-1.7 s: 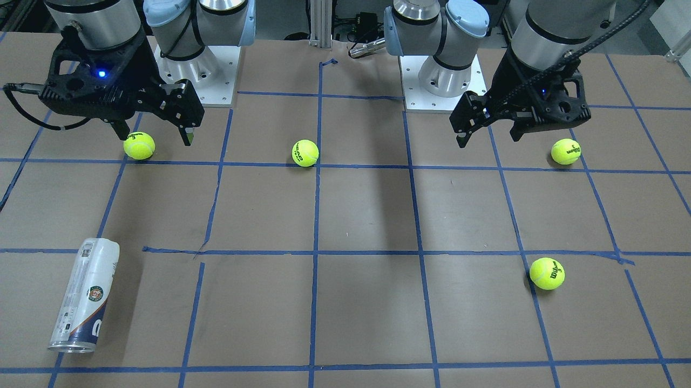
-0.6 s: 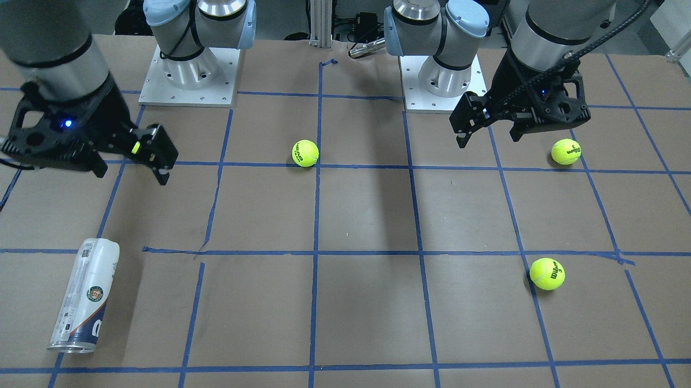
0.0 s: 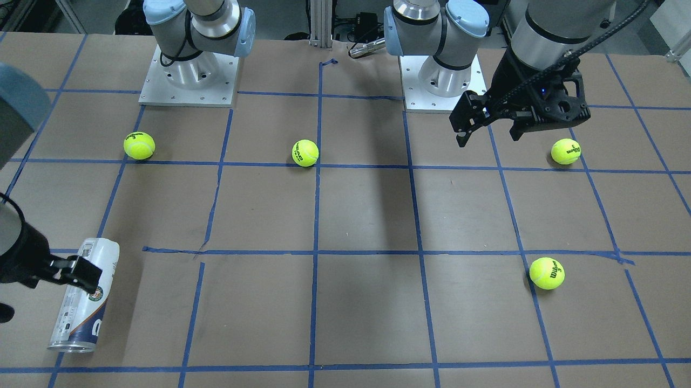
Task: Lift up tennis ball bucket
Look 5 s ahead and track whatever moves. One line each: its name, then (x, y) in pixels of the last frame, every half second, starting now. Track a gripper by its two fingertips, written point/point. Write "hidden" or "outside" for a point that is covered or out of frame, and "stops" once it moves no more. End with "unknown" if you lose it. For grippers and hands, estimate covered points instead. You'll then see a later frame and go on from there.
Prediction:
clear tennis ball can with white and blue label: (86, 294) (86, 294) (86, 294) (84, 294) (91, 293) (169, 281) (247, 270) (299, 265) (320, 261) (338, 258) (338, 258)
robot's right gripper: (94, 289)/(39, 284) (83, 336)/(33, 334) (96, 338)/(48, 339) (97, 343)/(54, 345) (102, 340)/(59, 349) (210, 301)/(175, 331) (319, 260)/(305, 293) (359, 248)/(358, 279) (377, 236)/(378, 266) (380, 232)/(383, 268) (367, 236)/(363, 275)

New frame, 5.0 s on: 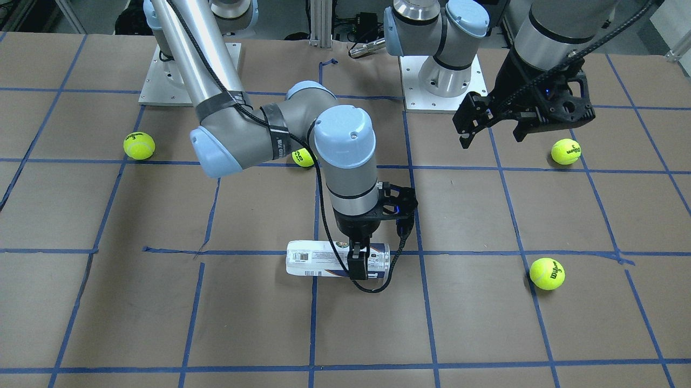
clear tennis ball can with white and blue label: (338, 258) (338, 258) (338, 258) (338, 258) (338, 258) (338, 258) (338, 258) (337, 258) (327, 257) (344, 265) (373, 276)
robot's left gripper: (514, 139)/(465, 145) (519, 148)/(471, 155) (500, 184)/(455, 188) (449, 235)/(412, 235) (421, 252)/(388, 251) (403, 262)/(373, 260) (392, 263)/(363, 261) (378, 257)/(349, 254) (366, 254)/(347, 253) (364, 263)/(356, 265) (391, 284)/(389, 285)
robot's right gripper: (367, 236)/(363, 275) (315, 224)/(287, 263) (226, 183)/(171, 206) (196, 142)/(133, 146) (193, 140)/(132, 140) (189, 139)/(127, 138) (187, 138)/(125, 136) (186, 135)/(124, 133) (185, 135)/(123, 133) (183, 134)/(122, 131) (181, 131)/(121, 127)

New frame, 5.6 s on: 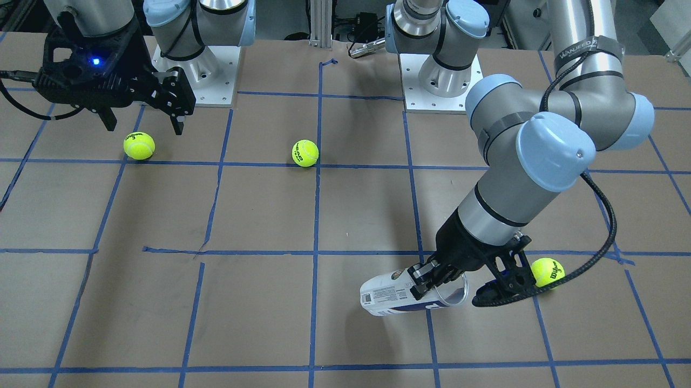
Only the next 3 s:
clear tennis ball can with white and blue label: (412, 292) (420, 303) (409, 299) (396, 293) stops
robot's left gripper: (420, 295)/(417, 296) (408, 298)/(404, 298) (383, 290)/(380, 290) (387, 289)/(366, 286) (408, 265)/(356, 258) (466, 203)/(409, 202) (513, 159)/(461, 162)

